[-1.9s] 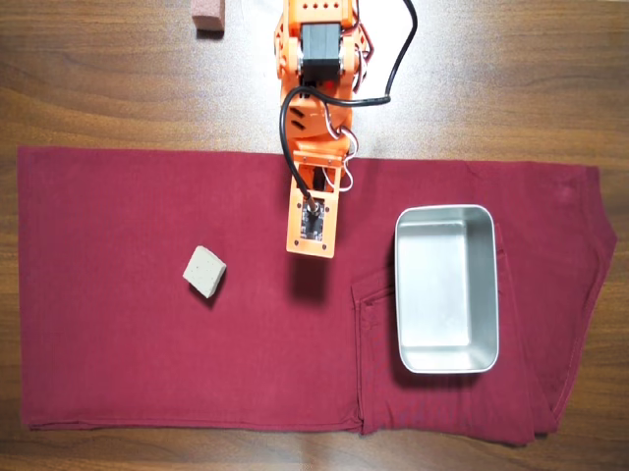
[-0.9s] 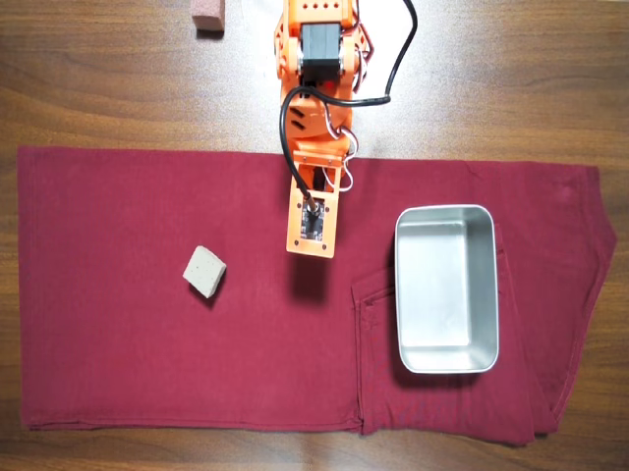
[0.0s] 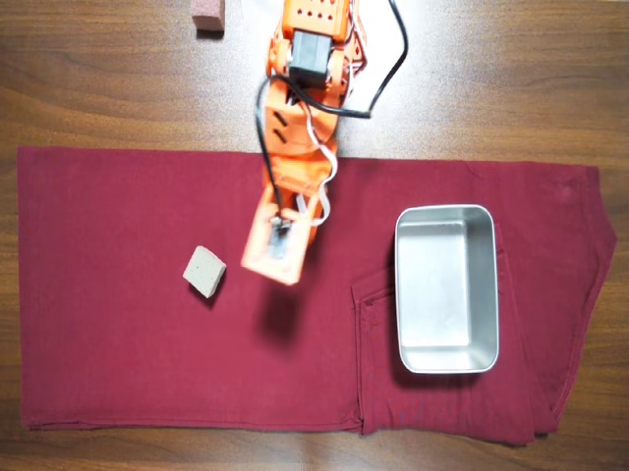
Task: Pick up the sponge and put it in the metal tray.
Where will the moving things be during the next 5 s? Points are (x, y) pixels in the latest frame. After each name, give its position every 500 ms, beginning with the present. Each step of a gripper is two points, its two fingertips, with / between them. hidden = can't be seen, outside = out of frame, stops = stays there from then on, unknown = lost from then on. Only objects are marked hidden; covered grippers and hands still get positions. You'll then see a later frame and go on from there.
grey sponge: (204, 271) (204, 271) (204, 271) (204, 271) (200, 269) (197, 267) hidden hidden (421, 249) hidden (421, 249)
orange gripper: (278, 255)/(299, 261) (177, 273)/(237, 317) (154, 239)/(221, 300) (167, 253)/(230, 306) (175, 258)/(220, 294) (200, 265)/(231, 283) (312, 286)/(351, 288) (432, 252)/(480, 254) (429, 258)/(519, 275) (430, 275)/(549, 289) (313, 277)/(357, 279)

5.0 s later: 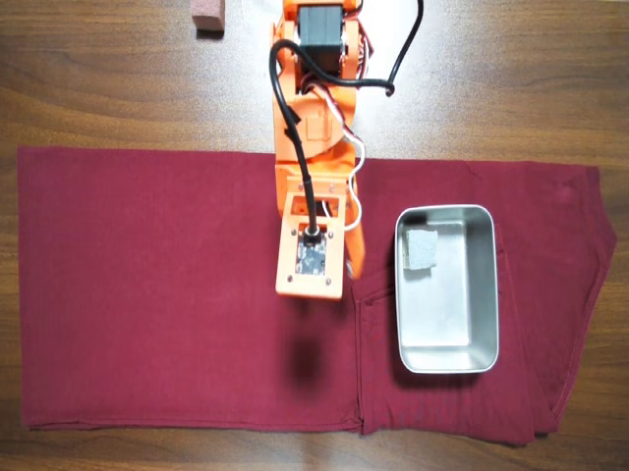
orange gripper: (313, 277)/(357, 279) (302, 244)/(311, 246) (311, 235)/(318, 235) stops

